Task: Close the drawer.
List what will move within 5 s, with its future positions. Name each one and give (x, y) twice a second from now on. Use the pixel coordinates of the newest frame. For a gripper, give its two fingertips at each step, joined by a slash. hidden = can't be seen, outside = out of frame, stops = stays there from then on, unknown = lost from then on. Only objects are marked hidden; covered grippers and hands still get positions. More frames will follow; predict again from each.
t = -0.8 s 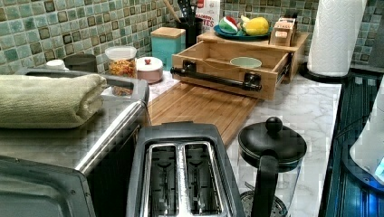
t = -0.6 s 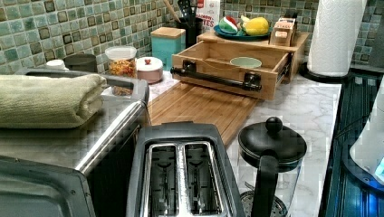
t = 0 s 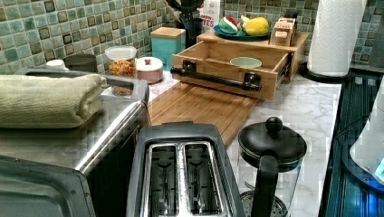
wooden drawer with black handle: (230, 68) (230, 68) (230, 68) (230, 68) (230, 68) (230, 68) (231, 67) (235, 64) (241, 60) (245, 57) (245, 57)
black robot gripper: (190, 35)/(193, 34) (186, 46)/(188, 44) (182, 60)/(184, 58) (180, 78)/(183, 76) (188, 92)/(190, 90) (200, 96)/(202, 94) (210, 91)/(212, 89) (216, 86)/(218, 84) (223, 78)/(225, 76) (231, 71)/(233, 69) (233, 70)/(235, 68)

